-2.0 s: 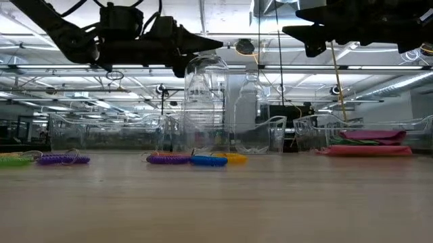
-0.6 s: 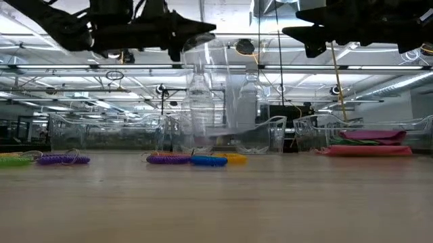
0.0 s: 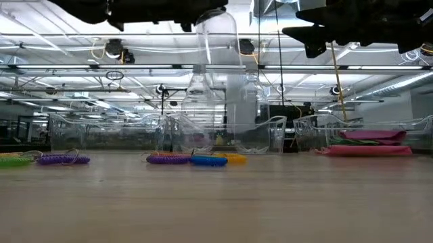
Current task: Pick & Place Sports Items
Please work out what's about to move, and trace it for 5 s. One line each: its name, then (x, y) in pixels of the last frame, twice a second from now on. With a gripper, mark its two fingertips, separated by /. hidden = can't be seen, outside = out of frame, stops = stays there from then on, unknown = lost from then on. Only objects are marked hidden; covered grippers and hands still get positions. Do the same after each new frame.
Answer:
clear straight-sided plastic bottle: (222, 54) (213, 65) (218, 86) (222, 105) (222, 106) (223, 107) (223, 107) (226, 105) stops
clear tapered plastic bottle: (199, 111) (199, 111) (199, 111) (203, 111) (206, 112) (208, 113) (209, 113) (217, 116) (222, 121) stops
clear tapered plastic bottle: (252, 111) (252, 111) (252, 111) (253, 111) (254, 110) (255, 110) (255, 110) (259, 108) (265, 107) stops
left gripper: (228, 1)/(222, 6) (226, 27)/(222, 32) (234, 45)/(229, 50) (238, 62)/(233, 67) (239, 64)/(234, 69) (240, 65)/(235, 69) (240, 64)/(235, 69) (243, 62)/(238, 67) (244, 60)/(239, 66) (237, 47)/(234, 56) (228, 34)/(226, 45)

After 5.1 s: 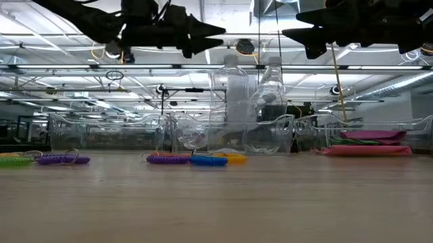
yellow coil wristband: (229, 158) (229, 158) (229, 158) (229, 158) (229, 158) (211, 158) (192, 159) (184, 159) (178, 160) (179, 145) (191, 105)
orange coil wristband: (172, 156) (172, 156) (172, 156) (172, 156) (172, 156) (159, 156) (145, 156) stops
purple coil wristband: (168, 159) (168, 159) (168, 159) (168, 159) (168, 159) (150, 159) (132, 159) (125, 159) (121, 159) stops
blue coil wristband: (208, 161) (208, 161) (208, 161) (208, 161) (208, 161) (186, 160) (163, 160) (147, 160) (131, 160) (122, 161) (122, 161)
left gripper: (226, 30)/(224, 42) (185, 1)/(190, 15) (138, 46)/(143, 50) (118, 90)/(124, 85) (210, 130)/(221, 125) (194, 144)/(208, 139) (179, 159)/(195, 154) (178, 162)/(192, 158) (181, 164)/(191, 159) (187, 146)/(194, 141) (197, 97)/(203, 94)
right gripper: (295, 16)/(281, 32) (295, 16)/(281, 32) (295, 14)/(281, 31) (296, 12)/(282, 28) (298, 4)/(283, 22) stops

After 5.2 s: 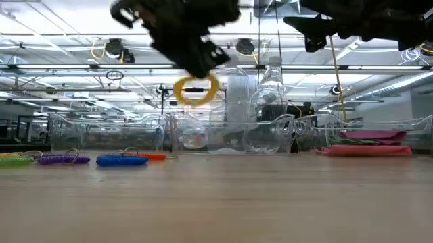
yellow coil wristband: (196, 89) (157, 41) (129, 83) (117, 114) (114, 127) (110, 140) (108, 150) stops
orange coil wristband: (145, 156) (145, 156) (145, 156) (145, 156) (145, 156) (145, 156) (145, 156) (144, 156) (146, 157) (154, 124) (145, 76)
left gripper: (201, 78)/(207, 75) (156, 33)/(161, 29) (130, 78)/(134, 75) (124, 108)/(128, 105) (139, 109)/(144, 106) (154, 110)/(160, 107) (163, 117)/(170, 114) (148, 149)/(156, 145) (149, 161)/(155, 158) (160, 123)/(164, 121) (152, 71)/(156, 69)
right gripper: (298, 3)/(283, 20) (298, 3)/(283, 20) (296, 4)/(282, 21) (292, 7)/(280, 23) stops

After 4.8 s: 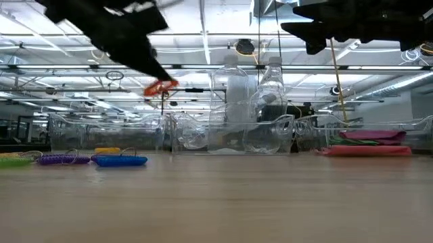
orange coil wristband: (161, 88) (122, 71) (105, 108) (89, 144) (87, 149) stops
purple coil wristband: (112, 159) (112, 159) (112, 159) (112, 159) (112, 159) (112, 159) (106, 157) (97, 155) (93, 159) (93, 159) (99, 159)
left gripper: (168, 82)/(173, 80) (130, 64)/(134, 62) (118, 87)/(123, 85) (107, 110)/(112, 107) (133, 89)/(142, 84) (145, 102)/(152, 98) (129, 153)/(139, 149) (135, 142)/(141, 139) (122, 134)/(128, 130) (103, 153)/(110, 150) (109, 160)/(116, 157)

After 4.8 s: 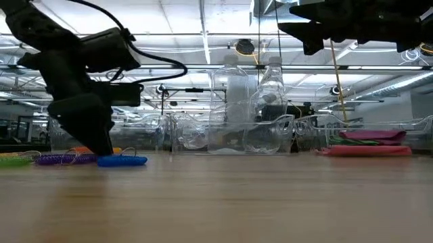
purple coil wristband: (93, 159) (107, 159) (143, 130) (121, 110) (102, 98) (97, 129) (96, 145) (96, 146) (96, 146) hidden hidden
left gripper: (106, 160)/(114, 157) (112, 160)/(118, 157) (147, 126)/(152, 124) (119, 107)/(123, 104) (95, 96)/(99, 93) (86, 108)/(97, 108) (108, 97)/(123, 92) (141, 84)/(146, 70) (143, 115)/(147, 106) (129, 153)/(140, 149) (126, 163)/(137, 159)

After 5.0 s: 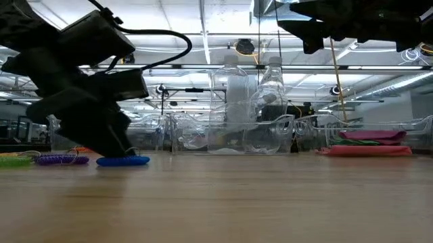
blue coil wristband: (123, 161) (119, 161) (127, 109) (136, 57) (129, 42) (116, 80) (126, 105) (132, 117) (135, 126) (133, 131) (130, 137)
left gripper: (126, 163)/(137, 159) (129, 161)/(135, 157) (133, 109)/(139, 105) (138, 57)/(142, 53) (128, 42)/(133, 39) (115, 80)/(119, 77) (124, 105)/(128, 102) (130, 117)/(134, 114) (132, 123)/(138, 121) (129, 123)/(139, 121) (127, 122)/(139, 122)

